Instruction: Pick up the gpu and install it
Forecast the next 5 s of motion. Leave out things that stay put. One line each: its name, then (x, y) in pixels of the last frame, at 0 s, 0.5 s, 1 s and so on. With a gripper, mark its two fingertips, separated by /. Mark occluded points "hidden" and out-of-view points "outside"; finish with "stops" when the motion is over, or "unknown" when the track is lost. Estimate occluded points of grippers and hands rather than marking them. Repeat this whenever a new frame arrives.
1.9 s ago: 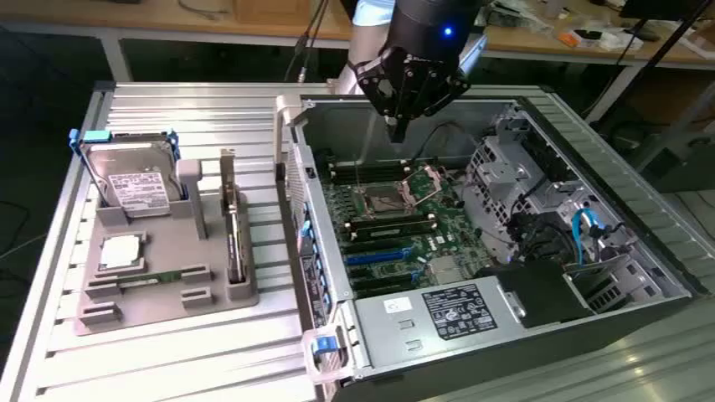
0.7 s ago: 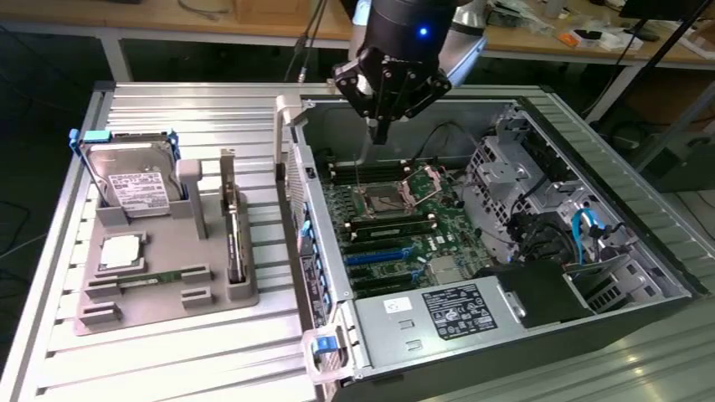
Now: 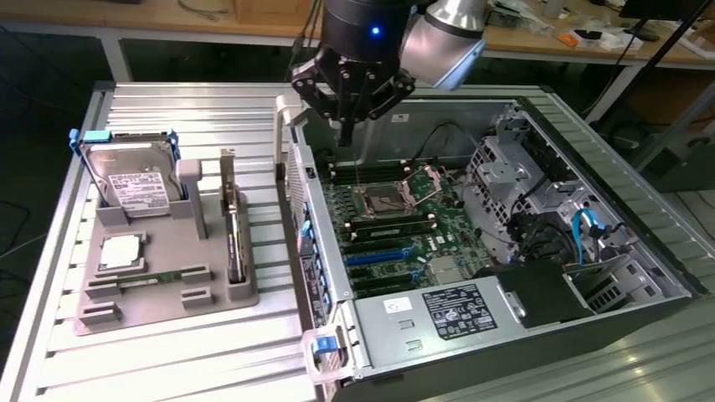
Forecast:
gripper: (345, 139)/(345, 139) (312, 142)/(312, 142) (289, 143)/(288, 143) (246, 146)/(246, 146) (202, 150)/(201, 150) (202, 150)/(201, 150) (202, 150)/(201, 150) (204, 151)/(200, 151) (219, 150)/(184, 151) (232, 147)/(168, 148) (236, 145)/(163, 147)

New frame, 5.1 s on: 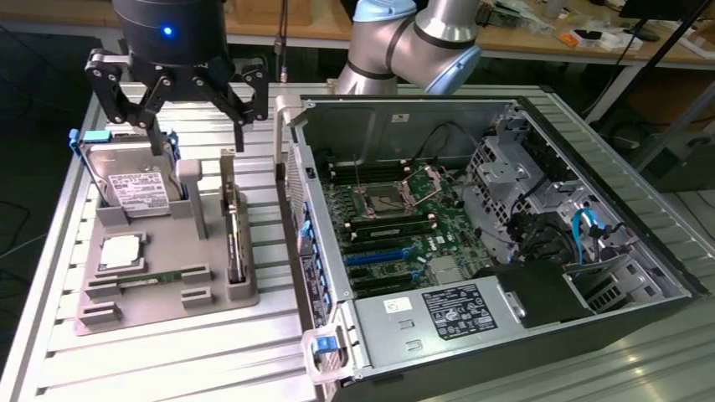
gripper: (236, 145)/(162, 147) (235, 143)/(162, 148) (236, 150)/(164, 155) (237, 159)/(166, 165) (237, 167)/(167, 173) (239, 175)/(170, 182) (250, 181)/(182, 187) (255, 191)/(190, 198) (257, 198)/(193, 205) (258, 204)/(195, 211) (259, 209)/(197, 216)

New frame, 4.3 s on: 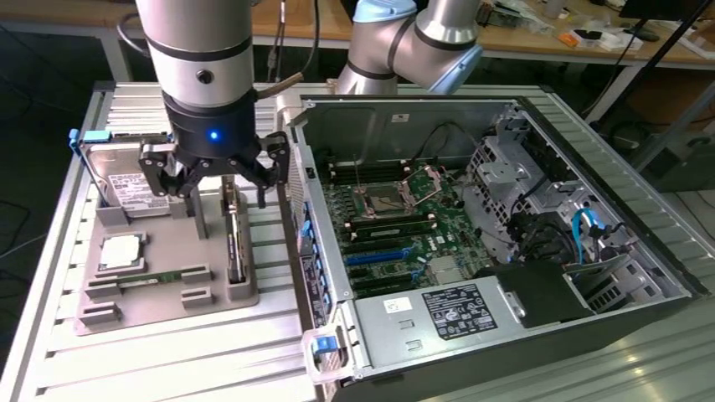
gripper: (258, 201)/(194, 208) (258, 207)/(196, 214) (259, 212)/(198, 220) (260, 218)/(200, 225) (261, 222)/(202, 229) (262, 224)/(203, 232) (262, 225)/(204, 232) (260, 228)/(206, 235) (242, 233)/(226, 236) stops

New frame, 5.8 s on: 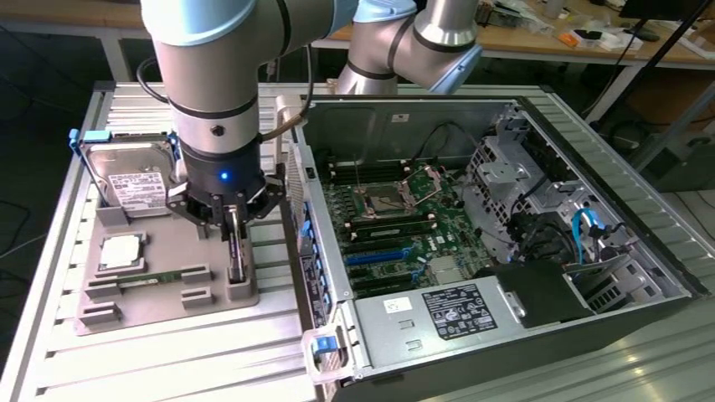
graphics card: (234, 230) (234, 227) (234, 223) (234, 218) (233, 210) (232, 198) (232, 187) (231, 171) (230, 153) (230, 135) (229, 117)
gripper: (241, 232)/(227, 234) (240, 228)/(227, 230) (240, 224)/(226, 226) (240, 220)/(226, 222) (240, 216)/(226, 218) (240, 206)/(225, 208) (240, 190)/(224, 192) (239, 171)/(223, 173) (238, 153)/(222, 155) (238, 139)/(221, 140) (239, 118)/(220, 119)

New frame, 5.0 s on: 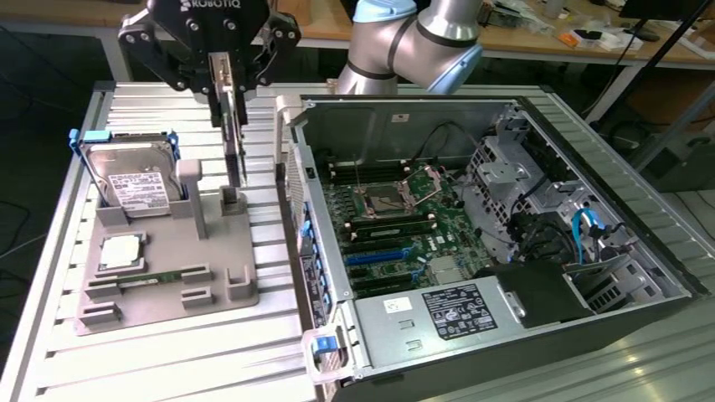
graphics card: (229, 117) (244, 114) (259, 111) (282, 110) (311, 110) (339, 110) (368, 110) (394, 110) (406, 110) (419, 109) (432, 109)
gripper: (239, 118)/(220, 119) (239, 109)/(220, 111) (257, 109)/(239, 111) (286, 109)/(269, 111) (322, 109)/(305, 110) (348, 108)/(332, 109) (372, 108)/(357, 109) (399, 107)/(385, 108) (419, 107)/(405, 108) (438, 107)/(425, 108) (457, 107)/(444, 108)

